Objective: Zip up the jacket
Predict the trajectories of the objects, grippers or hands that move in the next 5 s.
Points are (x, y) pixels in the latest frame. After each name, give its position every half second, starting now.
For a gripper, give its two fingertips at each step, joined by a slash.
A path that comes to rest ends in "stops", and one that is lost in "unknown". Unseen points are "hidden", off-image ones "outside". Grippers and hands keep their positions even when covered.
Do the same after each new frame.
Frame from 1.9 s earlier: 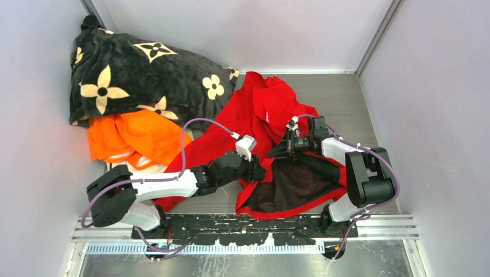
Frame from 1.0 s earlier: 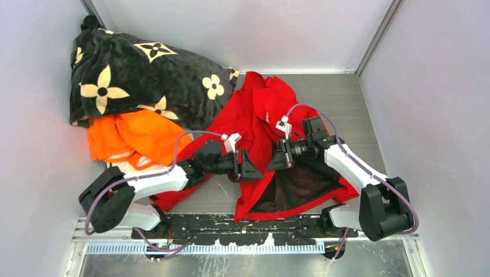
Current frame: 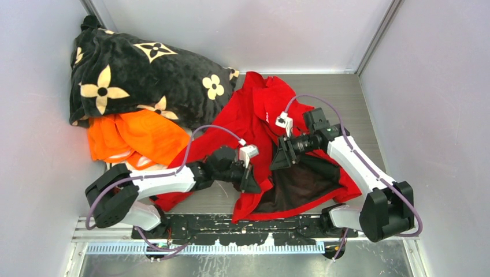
robot's left gripper: (261, 190)/(261, 190) (249, 193)/(249, 193) (249, 194)/(249, 194) (251, 196)/(251, 196) (253, 198)/(253, 198) (249, 180)/(254, 188) (240, 174)/(248, 181) (250, 183)/(253, 186) (254, 182)/(255, 183) (247, 167)/(251, 179) (263, 165)/(263, 180)
robot's right gripper: (270, 168)/(273, 165) (276, 169)/(281, 160) (280, 186)/(272, 166) (269, 184)/(265, 170) (264, 168)/(264, 168) (268, 164)/(268, 164) (264, 159)/(264, 159) (259, 163)/(259, 163) (264, 166)/(264, 166) (266, 169)/(266, 169) (265, 170)/(265, 170)

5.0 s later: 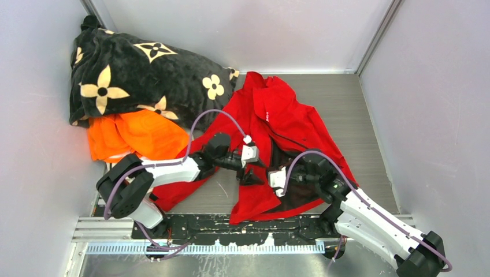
robot's left gripper: (265, 168)/(264, 182) (269, 175)/(269, 175) (265, 177)/(265, 177) (265, 174)/(265, 174) (258, 172)/(258, 172) (258, 169)/(258, 169) (257, 162)/(257, 168) (235, 154)/(242, 165) (242, 185)/(250, 184) (254, 184)/(261, 182) (263, 180)/(264, 179)
robot's right gripper: (265, 170)/(265, 170) (267, 171)/(267, 170) (273, 182)/(279, 159) (267, 185)/(275, 171) (265, 184)/(269, 180) (264, 183)/(266, 180) (263, 180)/(263, 180) (257, 172)/(257, 172) (256, 169)/(256, 169) stops

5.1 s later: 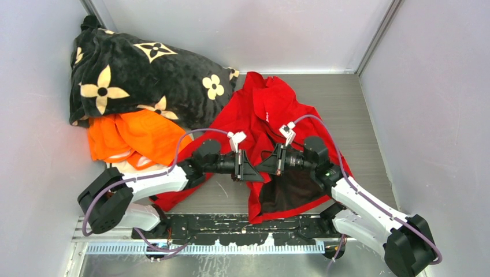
robot's right gripper: (254, 169)/(254, 169) (256, 167)/(257, 167) (256, 171)/(256, 171) (256, 170)/(256, 170) (256, 169)/(256, 169) (264, 168)/(270, 159) (306, 162)/(320, 150) (334, 167)/(345, 154) (330, 161)/(338, 149) (332, 161)/(337, 153) (331, 160)/(335, 155)

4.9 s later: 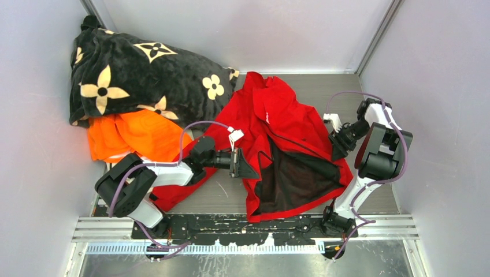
robot's left gripper: (259, 175)/(259, 175) (259, 175)/(259, 175) (258, 176)/(258, 176) (258, 172)/(258, 172) (262, 172)/(262, 172) (255, 176)/(255, 176) (254, 178)/(254, 178) (254, 178)/(254, 178) (251, 179)/(251, 179) (246, 179)/(246, 179) (244, 180)/(244, 180)
robot's right gripper: (332, 160)/(335, 155) (333, 159)/(334, 157) (331, 154)/(331, 154) (309, 150)/(309, 150) (302, 143)/(302, 143) (314, 164)/(314, 164) (314, 157)/(322, 149) (292, 189)/(294, 178) (286, 185)/(291, 173) (273, 181)/(280, 177) (280, 188)/(287, 187)

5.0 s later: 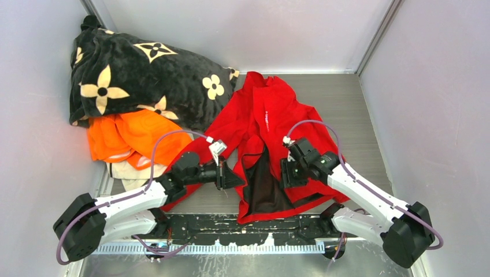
robot's right gripper: (280, 188)/(287, 187) (281, 188)/(288, 187) (282, 187)/(287, 187) (282, 193)/(283, 193) (282, 192)/(283, 192) (280, 190)/(280, 190) (266, 165)/(266, 165) (272, 170)/(272, 170) (269, 171)/(269, 171) (266, 179)/(267, 179) (268, 186)/(269, 186)

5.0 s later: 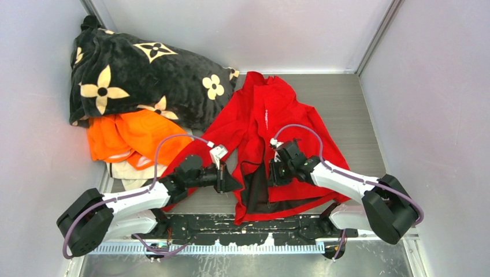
robot's left gripper: (242, 184)/(242, 184) (242, 184)/(242, 184) (241, 184)/(241, 184) (241, 184)/(241, 184) (242, 182)/(242, 182) (246, 171)/(246, 171) (249, 171)/(249, 171) (251, 169)/(251, 169) (249, 158)/(249, 158) stops
robot's right gripper: (268, 185)/(269, 185) (269, 191)/(271, 190) (268, 193)/(271, 192) (269, 195)/(269, 195) (263, 171)/(263, 171) (266, 167)/(266, 167) (263, 166)/(263, 166) (261, 164)/(261, 164) (261, 155)/(261, 155) stops

